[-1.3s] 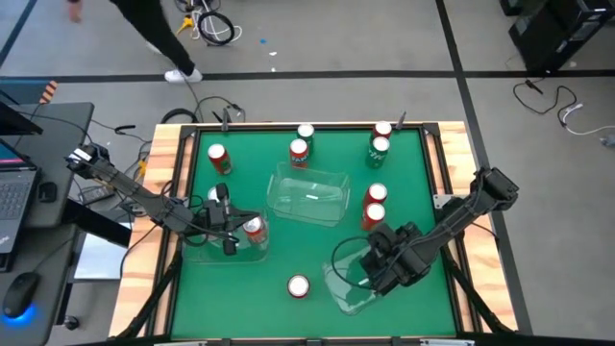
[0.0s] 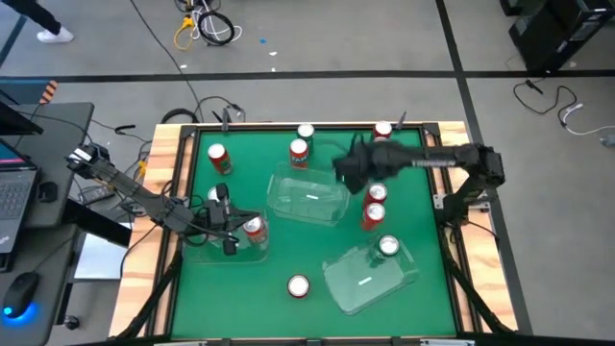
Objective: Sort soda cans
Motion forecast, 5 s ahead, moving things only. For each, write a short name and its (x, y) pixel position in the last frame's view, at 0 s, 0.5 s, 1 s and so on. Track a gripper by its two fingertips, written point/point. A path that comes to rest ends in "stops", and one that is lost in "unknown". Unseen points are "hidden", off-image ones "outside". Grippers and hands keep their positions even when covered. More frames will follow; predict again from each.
robot's left gripper: (259, 214)/(259, 214) (259, 215)/(259, 215) (259, 215)/(259, 215) (259, 215)/(259, 215) (259, 215)/(259, 215) (260, 204)/(260, 204) (266, 213)/(266, 213) (267, 212)/(267, 212) (267, 212)/(267, 212) (267, 212)/(267, 212) (272, 216)/(272, 216)
robot's right gripper: (363, 172)/(379, 160) (364, 146)/(381, 139) (368, 147)/(384, 140) (379, 142)/(380, 142) (374, 151)/(391, 144) (365, 149)/(386, 143) (365, 148)/(386, 142) (366, 148)/(387, 140) (372, 151)/(392, 143) stops

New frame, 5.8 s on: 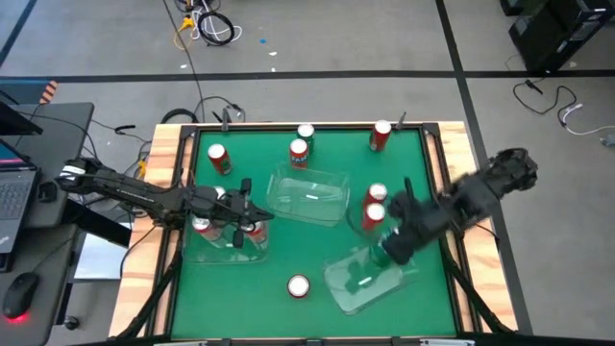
clear plastic bin: (370, 274) (370, 274) (370, 274) (370, 274) (373, 275) (379, 276) stops
robot's right gripper: (388, 251)/(401, 237) (384, 283)/(399, 269) (384, 282)/(399, 267) (391, 280)/(407, 266) (396, 273)/(413, 262) (396, 272)/(413, 261) (400, 274)/(420, 260) (398, 272)/(417, 256) (397, 272)/(411, 259) (388, 267)/(393, 261) (338, 227)/(340, 223)

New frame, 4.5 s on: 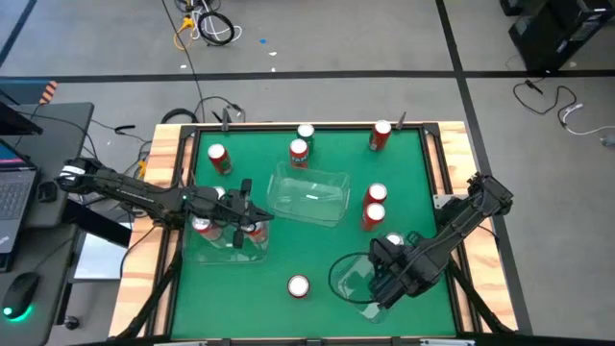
red soda can: (298, 286) (298, 286) (298, 286) (298, 286) (298, 286) hidden hidden hidden hidden (331, 186) (334, 184)
robot's right gripper: (388, 267)/(393, 261) (338, 227)/(340, 223) (322, 196)/(324, 192) (307, 241)/(308, 225) (293, 285)/(293, 260) (296, 302)/(295, 277) (297, 288)/(298, 267) (289, 207)/(296, 188) (306, 184)/(314, 169) (322, 190)/(331, 176) (328, 187)/(339, 175)

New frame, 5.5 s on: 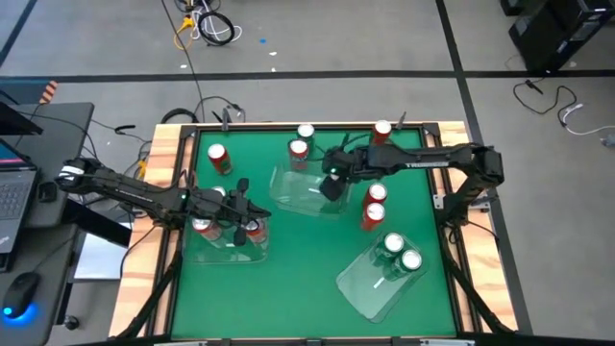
red soda can: (380, 136) (380, 136) (380, 136) (380, 136) (380, 136) (372, 147) (335, 185) (333, 186) hidden hidden hidden
robot's right gripper: (327, 181)/(340, 166) (360, 140)/(375, 128) (369, 131)/(385, 120) (369, 136)/(385, 126) (371, 136)/(383, 126) (366, 150)/(377, 137) (335, 194)/(342, 176) (334, 198)/(340, 181) (330, 203)/(336, 186) stops

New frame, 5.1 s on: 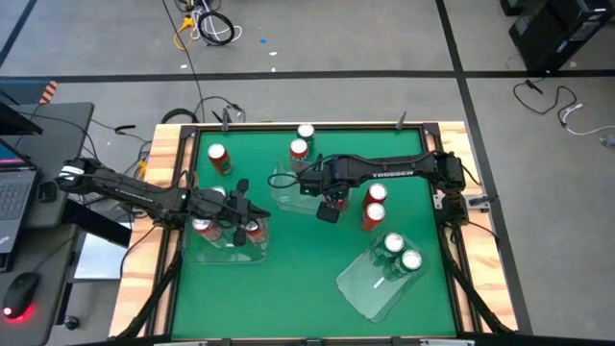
robot's left gripper: (271, 215)/(271, 215) (271, 215)/(271, 215) (271, 215)/(271, 215) (271, 215)/(271, 215) (271, 215)/(271, 215) (271, 215)/(271, 215) (271, 215)/(270, 215) (257, 220)/(257, 220) (246, 222)/(246, 223) (246, 218)/(246, 218) (248, 213)/(249, 227)
robot's right gripper: (329, 206)/(336, 186) (332, 207)/(337, 189) (324, 200)/(329, 180) (316, 195)/(317, 190) (321, 194)/(321, 193) (310, 194)/(310, 193) (314, 195)/(314, 193) (296, 200)/(297, 191) stops

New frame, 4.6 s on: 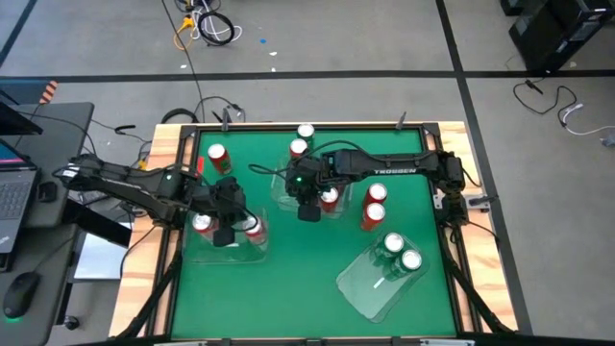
robot's left gripper: (247, 217)/(247, 219) (250, 212)/(251, 230) (251, 216)/(252, 235) (251, 217)/(253, 235) (250, 221)/(252, 237) (233, 221)/(234, 236) (216, 234)/(217, 250) (201, 237)/(203, 252) (194, 234)/(197, 253) (190, 231)/(194, 249) (191, 235)/(194, 253)

